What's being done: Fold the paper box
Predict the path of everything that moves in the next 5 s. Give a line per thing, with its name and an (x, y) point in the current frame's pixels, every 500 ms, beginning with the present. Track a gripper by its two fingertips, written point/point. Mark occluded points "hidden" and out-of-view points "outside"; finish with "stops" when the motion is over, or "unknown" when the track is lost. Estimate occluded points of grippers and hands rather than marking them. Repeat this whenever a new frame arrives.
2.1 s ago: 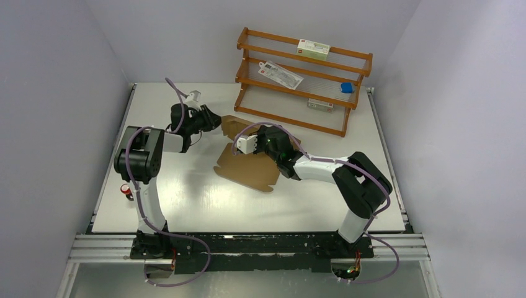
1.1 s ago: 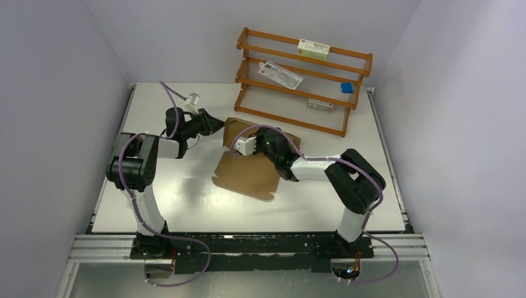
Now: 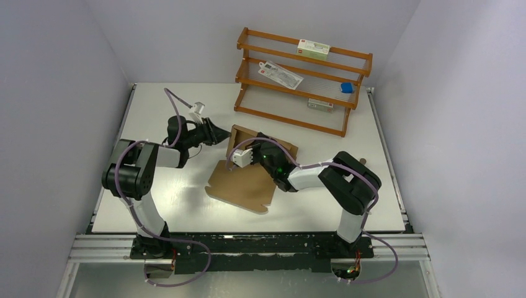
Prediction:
brown cardboard box: (250, 168) (250, 169) (254, 162) (254, 160) (251, 158) (250, 155) (249, 154) (247, 153) (247, 155) (244, 160) (243, 160)
robot's right gripper: (258, 134)/(258, 134) (257, 136)/(256, 136) (252, 134)/(252, 134) (253, 136)/(253, 135) (251, 134)/(251, 134) (249, 133)/(249, 133) (247, 133)/(247, 132) (246, 133)/(246, 133) (248, 134)/(248, 132) (252, 140)/(253, 134) (258, 138)/(258, 136)

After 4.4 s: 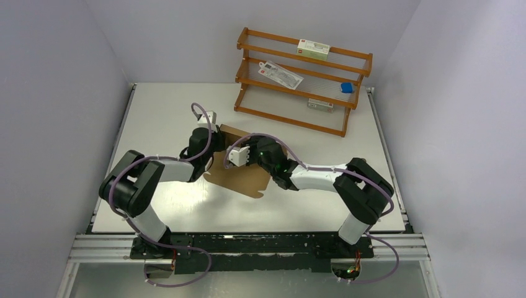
robot's left gripper: (222, 134)/(224, 134) (222, 134)/(224, 135) (220, 134)/(222, 134) (216, 134)/(218, 134) (214, 137)/(219, 135) (214, 140)/(220, 138) (209, 142)/(218, 140) (209, 139)/(215, 138) (212, 137)/(216, 136) stops

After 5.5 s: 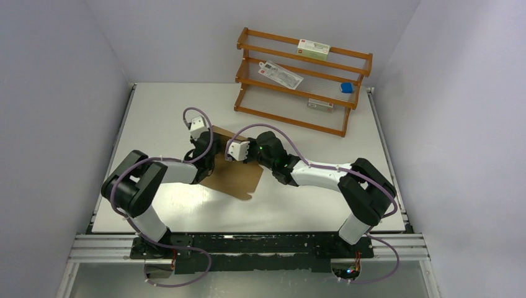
robot's left gripper: (208, 140)/(215, 137) (210, 139)/(216, 137) (211, 138)/(215, 136) (207, 142)/(216, 138) (196, 149)/(211, 142) (189, 143)/(202, 134) (203, 129)/(214, 122) (212, 131)/(218, 127) (214, 129)/(216, 128) (208, 140)/(210, 139) (200, 145)/(209, 139)
robot's right gripper: (248, 140)/(248, 139) (248, 140)/(248, 139) (247, 140)/(247, 139) (247, 139)/(247, 139) (247, 141)/(247, 138) (247, 148)/(249, 137) (241, 144)/(250, 131) (241, 138)/(250, 133) (241, 140)/(246, 137) (236, 138)/(241, 134) (248, 124)/(261, 117)

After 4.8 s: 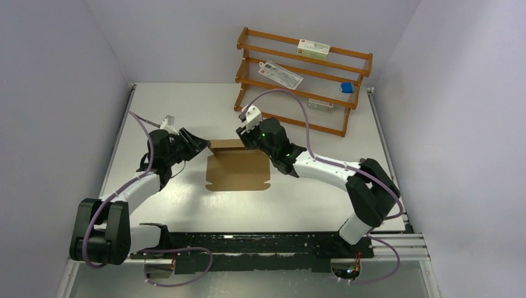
brown cardboard box: (239, 165) (240, 159) (240, 159) (241, 159) (242, 160) (242, 160) (243, 160) (243, 160) (242, 160) (234, 149) (231, 147)
robot's left gripper: (203, 146)/(208, 142) (197, 135)/(211, 126) (202, 136)/(214, 127) (206, 135)/(218, 127) (209, 135)/(220, 128) (208, 135)/(220, 128) (208, 136)/(220, 128) (207, 137)/(221, 129) (198, 128)/(217, 122) (241, 154)/(261, 158) (260, 172)/(279, 180)
robot's right gripper: (240, 133)/(249, 125) (258, 124)/(276, 120) (257, 128)/(272, 128) (257, 131)/(269, 131) (260, 130)/(266, 131) (266, 130)/(275, 132) (285, 136)/(296, 135) (278, 145)/(287, 145) (273, 139)/(279, 137) (272, 143)/(274, 143) (269, 152)/(270, 152)

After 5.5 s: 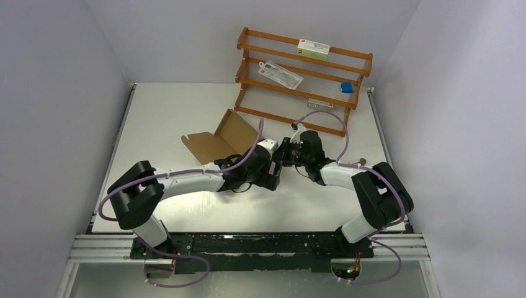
brown cardboard box: (229, 145) (229, 146) (232, 151) (231, 156) (229, 157) (229, 153) (229, 149) (229, 148) (230, 149) (230, 149) (233, 145)
robot's left gripper: (259, 173)/(278, 181) (256, 174)/(275, 182) (247, 149)/(267, 154) (217, 141)/(235, 143) (234, 154)/(246, 163) (245, 160)/(254, 173) (248, 156)/(255, 171) (245, 159)/(252, 174) stops

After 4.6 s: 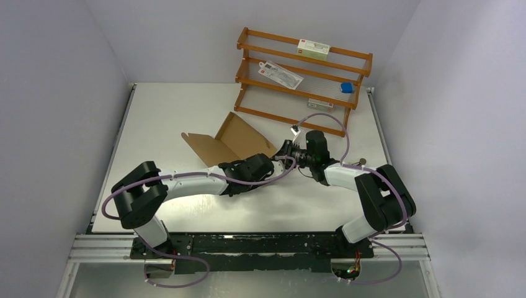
brown cardboard box: (230, 149) (233, 144) (237, 139) (240, 134) (236, 138) (234, 142) (233, 141) (233, 143) (233, 144) stops
robot's left gripper: (245, 164)/(250, 178) (246, 163)/(252, 176) (247, 160)/(253, 173) (238, 149)/(246, 162) (235, 142)/(244, 154) (245, 150)/(251, 164) (227, 136)/(235, 149) (194, 121)/(207, 131) (178, 124)/(192, 132) (170, 124)/(185, 131) (230, 140)/(249, 150)

